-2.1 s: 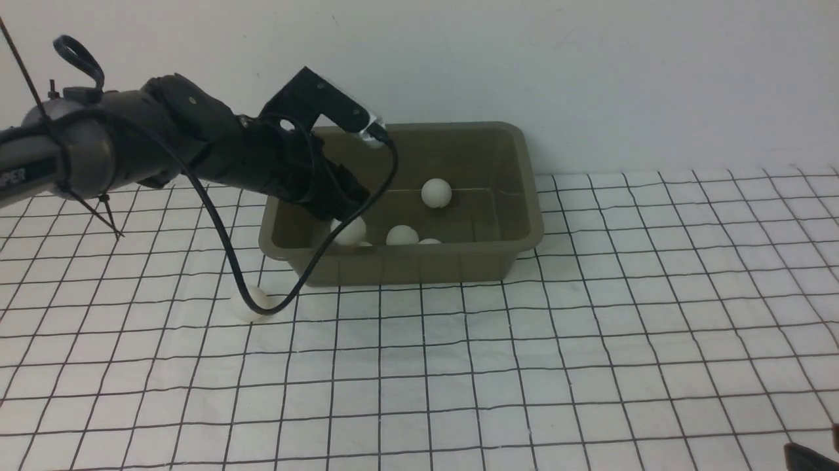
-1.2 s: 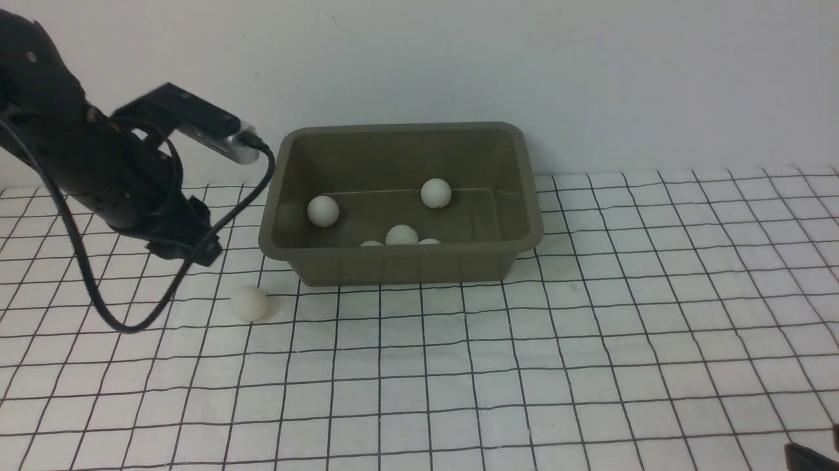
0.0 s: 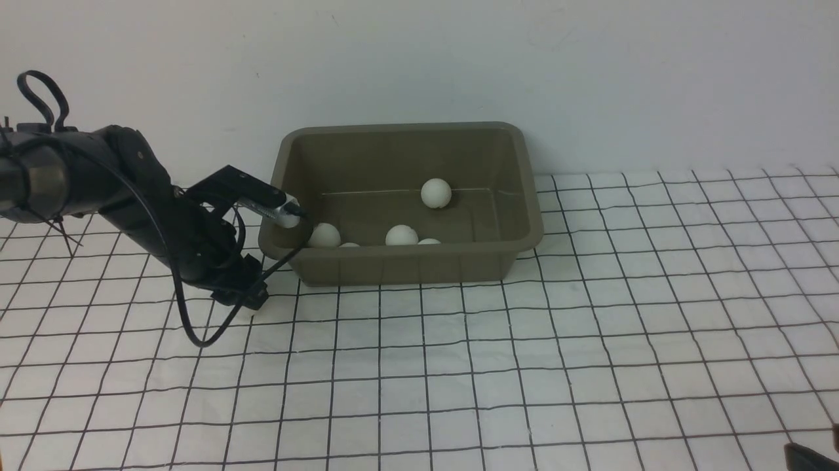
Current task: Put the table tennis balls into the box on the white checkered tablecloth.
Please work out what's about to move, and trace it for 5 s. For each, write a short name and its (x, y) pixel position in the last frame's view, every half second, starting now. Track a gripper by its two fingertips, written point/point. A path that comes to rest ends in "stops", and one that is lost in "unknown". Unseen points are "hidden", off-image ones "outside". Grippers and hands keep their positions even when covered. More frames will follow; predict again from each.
white table tennis ball: hidden hidden (349, 165) (353, 225) (364, 233) (370, 238) stops
robot's left gripper: (237, 287)/(261, 302) (214, 245)/(236, 259) (348, 135)/(368, 150) outside/(333, 22) outside/(288, 9) outside outside outside outside outside outside

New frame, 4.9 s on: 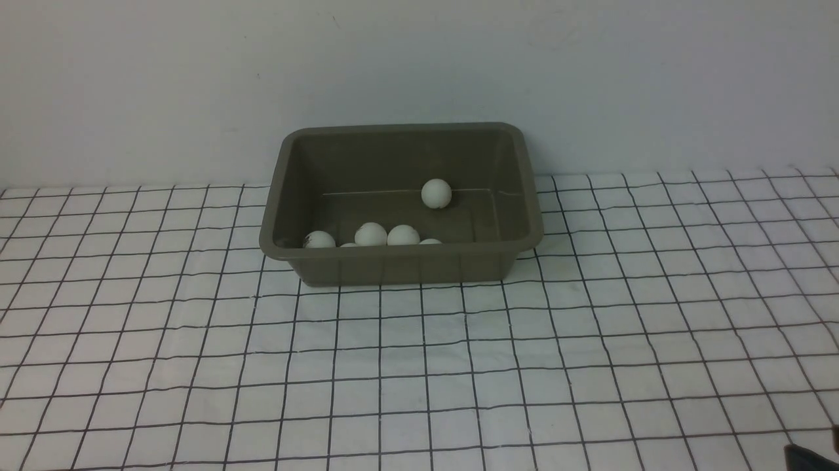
robot's right gripper: (800, 460)/(838, 444) (800, 460)/(838, 444) (800, 460)/(838, 444) (805, 415)/outside outside outside outside outside outside stops

